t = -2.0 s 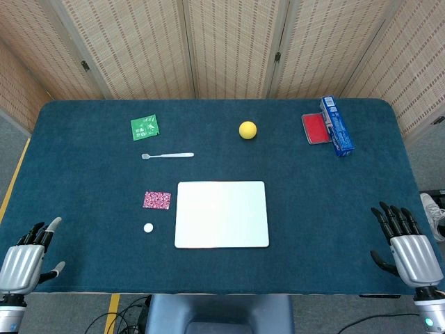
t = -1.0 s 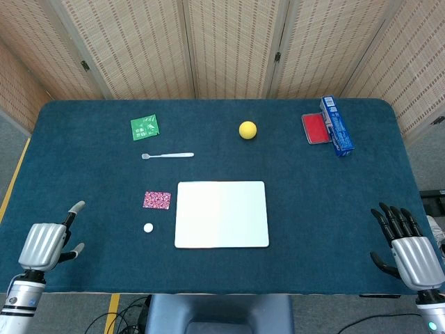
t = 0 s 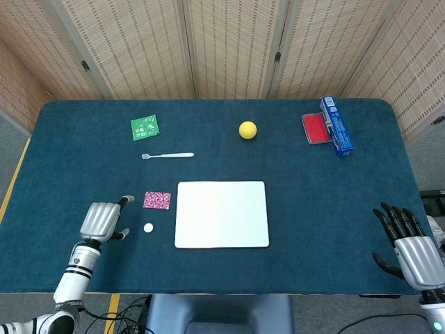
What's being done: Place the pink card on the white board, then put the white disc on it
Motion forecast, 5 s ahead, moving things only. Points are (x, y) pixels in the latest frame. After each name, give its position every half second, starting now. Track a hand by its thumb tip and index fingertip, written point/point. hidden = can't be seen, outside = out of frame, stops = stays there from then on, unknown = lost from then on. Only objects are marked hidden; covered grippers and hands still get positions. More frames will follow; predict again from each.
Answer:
left robot hand: (128, 230)/(133, 198) (134, 225)/(139, 195) (143, 219)/(147, 191) (151, 215)/(155, 189) (156, 215)/(161, 189) (156, 214)/(161, 189) (158, 212)/(162, 187) stops
right robot hand: (374, 254)/(374, 210) (375, 254)/(375, 210) (377, 253)/(378, 209) (381, 251)/(385, 207) (386, 250)/(390, 205) (387, 248)/(391, 204) (389, 247)/(394, 202) (391, 245)/(397, 200) stops

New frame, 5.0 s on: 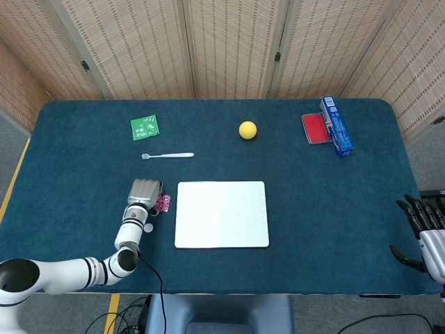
pink patterned card: (157, 202) (156, 200) (177, 205) (205, 217) (213, 218) stops
left robot hand: (158, 211)/(162, 190) (156, 209)/(161, 188) (176, 215)/(183, 189) (204, 227)/(211, 203) (211, 230)/(221, 204) (199, 232)/(209, 204) (164, 238)/(170, 212) (152, 237)/(157, 213) (152, 234)/(156, 214) (150, 235)/(153, 217) (148, 235)/(151, 219)
right robot hand: (391, 246)/(397, 201) (389, 247)/(395, 202) (391, 250)/(398, 204) (397, 257)/(402, 210) (397, 259)/(401, 212) (393, 261)/(396, 214) (385, 265)/(383, 219) (381, 264)/(379, 220) stops

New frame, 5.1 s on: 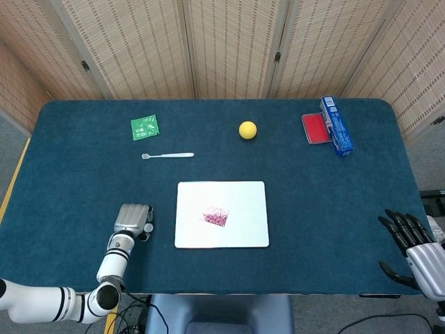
small white disc: (148, 228) (148, 228) (149, 228) (159, 225) (182, 221) hidden hidden hidden hidden hidden hidden
left robot hand: (148, 235)/(151, 219) (147, 234)/(151, 220) (148, 233)/(152, 221) (157, 231)/(161, 219) (181, 227)/(186, 214) (204, 225)/(210, 212) (218, 223)/(224, 211) (224, 221)/(230, 209) (218, 219)/(222, 207) (212, 219)/(217, 207) (209, 220)/(215, 206)
right robot hand: (380, 262)/(379, 218) (381, 261)/(379, 217) (381, 261)/(380, 215) (381, 261)/(380, 215) (384, 260)/(384, 214) (387, 258)/(388, 212) (392, 257)/(394, 210) (397, 255)/(400, 207) stops

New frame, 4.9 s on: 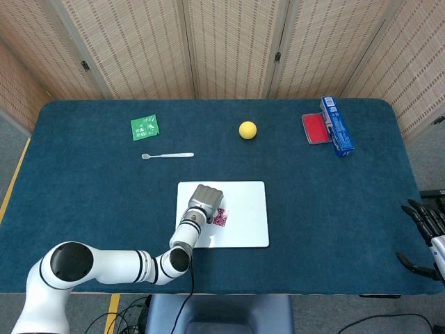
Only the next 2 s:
left robot hand: (211, 219)/(216, 207) (204, 228)/(214, 205) (157, 232)/(169, 193) (70, 259)/(65, 218) (59, 265)/(51, 223)
right robot hand: (398, 253)/(402, 206) (395, 257)/(398, 210) (390, 259)/(391, 213) (387, 255)/(390, 210) (382, 255)/(384, 212)

